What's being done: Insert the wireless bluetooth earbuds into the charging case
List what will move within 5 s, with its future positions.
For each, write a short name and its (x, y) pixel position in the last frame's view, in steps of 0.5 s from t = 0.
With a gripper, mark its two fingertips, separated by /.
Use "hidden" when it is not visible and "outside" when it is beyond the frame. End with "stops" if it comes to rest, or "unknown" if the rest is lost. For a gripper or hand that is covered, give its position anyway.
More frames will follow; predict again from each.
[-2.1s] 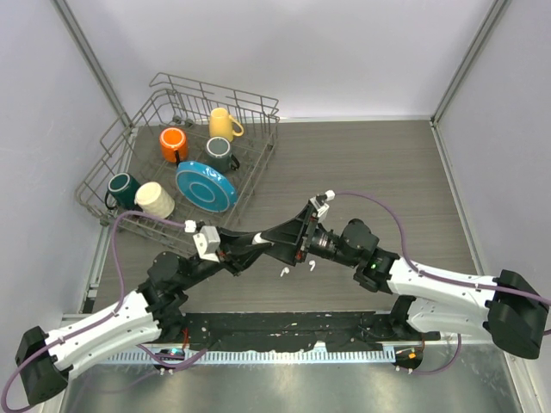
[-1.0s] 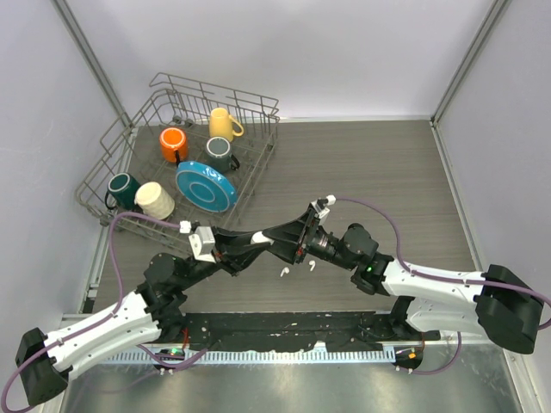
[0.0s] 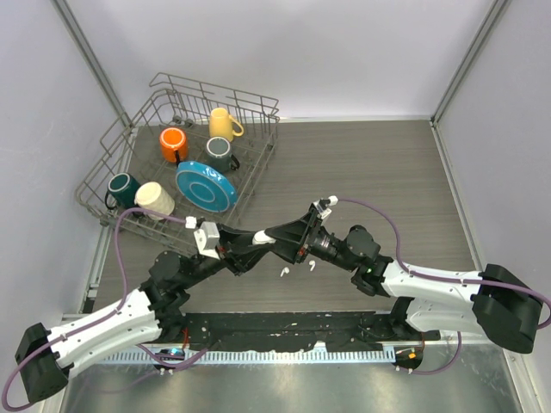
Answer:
robot's right gripper: (266, 232)/(263, 241) (266, 231)/(263, 241) (267, 232)/(264, 242) (267, 232)/(264, 242) (273, 232)/(273, 243) (280, 225)/(296, 225) (266, 232)/(273, 240) (260, 233)/(261, 241) (260, 234)/(262, 241) (262, 234)/(268, 241) (277, 224)/(290, 223)

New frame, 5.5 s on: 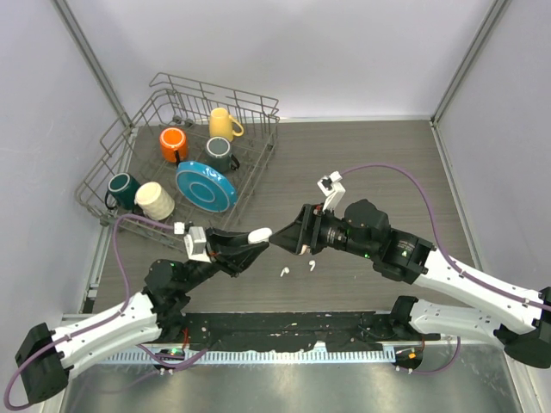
white charging case: (260, 236) (262, 237) (263, 237) (264, 239) (264, 240) (259, 237) (260, 237) (262, 237) (250, 235) (246, 237) (245, 238)
robot's left gripper: (265, 235)/(268, 242) (267, 237)/(269, 244) (266, 237)/(269, 243) (267, 237)/(269, 244) (269, 243)/(271, 250) (266, 240)/(268, 247) (267, 240)/(270, 248) (268, 239)/(270, 247) (256, 237)/(260, 244) (252, 239)/(256, 246) (252, 240)/(255, 247)
robot's right gripper: (271, 238)/(285, 234) (271, 236)/(285, 233) (270, 239)/(283, 236) (270, 237)/(283, 234) (267, 229)/(282, 230) (265, 239)/(274, 242) (261, 241)/(265, 243) (261, 240)/(266, 242) (283, 232)/(295, 234) (318, 248)/(335, 253) (313, 257)/(329, 259)

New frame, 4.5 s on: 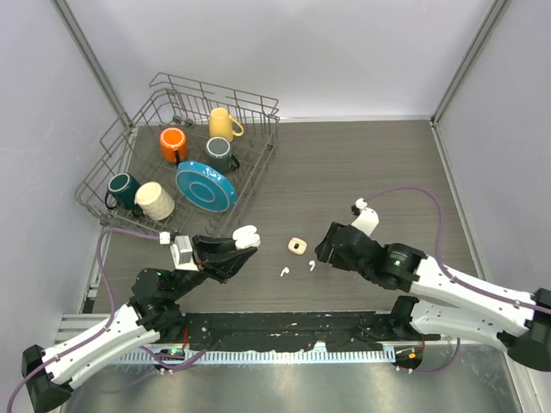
robot's right gripper: (318, 250)/(336, 254) (313, 257)/(329, 259) (308, 261)/(324, 263) (306, 261)/(319, 262) (306, 260)/(317, 261) (307, 260)/(316, 261) (308, 260)/(316, 261) (309, 261)/(315, 261) (311, 260)/(317, 260) (307, 238)/(314, 237) (287, 229)/(293, 227)

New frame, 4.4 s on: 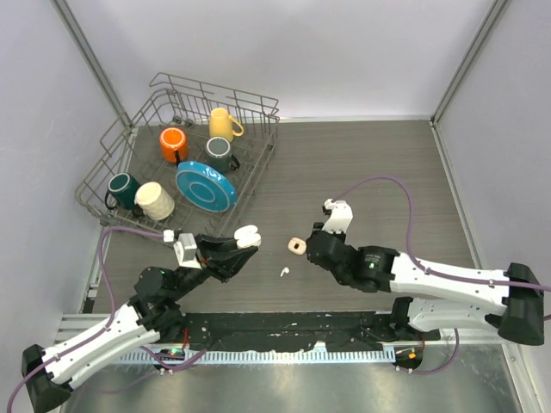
white charging case: (247, 237) (250, 238) (254, 239) (255, 239) (256, 240) (257, 240) (258, 241) (259, 242) (256, 241) stops
robot's left gripper: (253, 239)/(257, 246) (254, 239)/(258, 246) (259, 242)/(262, 248) (261, 243)/(264, 250) (262, 243)/(265, 250) (262, 243)/(266, 250) (264, 244)/(267, 251) (261, 242)/(264, 249) stops
robot's right gripper: (309, 241)/(315, 241) (290, 230)/(296, 228) (272, 231)/(278, 228) (267, 230)/(274, 227) (262, 235)/(269, 231) (263, 235)/(269, 232) (263, 234)/(270, 230) (261, 236)/(268, 232) stops

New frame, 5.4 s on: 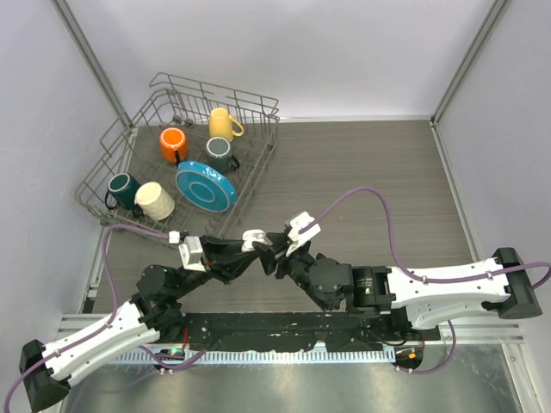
white charging case: (254, 240) (253, 238) (252, 238) (251, 237) (250, 236) (249, 235) (246, 235) (242, 237) (239, 238) stops
white earbud: (261, 240) hidden hidden hidden hidden hidden hidden hidden (246, 240) stops
robot's left gripper: (257, 241)/(261, 248) (256, 239)/(260, 246) (256, 238)/(260, 245) (257, 238)/(260, 245) (255, 236)/(258, 244) (256, 237)/(259, 244) (256, 237)/(260, 244) (250, 239)/(253, 245) (246, 240)/(250, 247) stops
robot's right gripper: (254, 243)/(267, 234) (263, 221)/(287, 214) (258, 229)/(275, 229) (246, 238)/(257, 241) (244, 237)/(250, 239) (246, 238)/(253, 237) (244, 239)/(256, 236) (254, 232)/(270, 227) (290, 236)/(307, 239) (285, 250)/(302, 259) (286, 258)/(299, 269)

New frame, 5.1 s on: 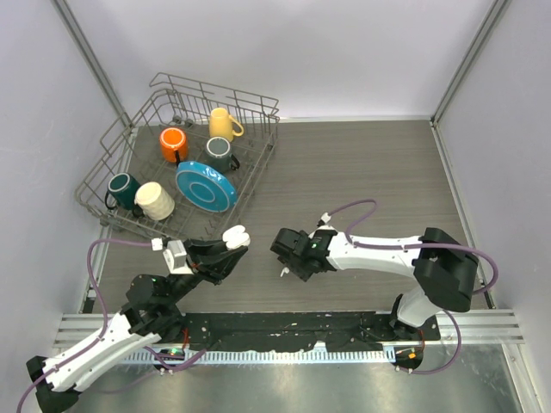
white charging case: (236, 237) (235, 237) (235, 238) (236, 238) (238, 238) (240, 239) (243, 239) (246, 240) stops
white earbud: (284, 272) (284, 272) (285, 266) (287, 257) (288, 248) (278, 242) (268, 236) (257, 234) (247, 243) (245, 247) (245, 247)
robot's left gripper: (243, 239)/(246, 245) (242, 239)/(246, 246) (241, 239)/(245, 245) (241, 239)/(245, 245) (244, 240)/(248, 246) (247, 239)/(251, 245) (249, 240)/(253, 246) (254, 243)/(257, 250) stops
robot's right gripper: (285, 261)/(297, 271) (284, 265)/(293, 273) (284, 267)/(290, 271) (284, 266)/(288, 270) (295, 239)/(299, 243) (298, 223)/(302, 224) (273, 229)/(277, 228) (259, 233)/(263, 231) (245, 239)/(249, 236) stops

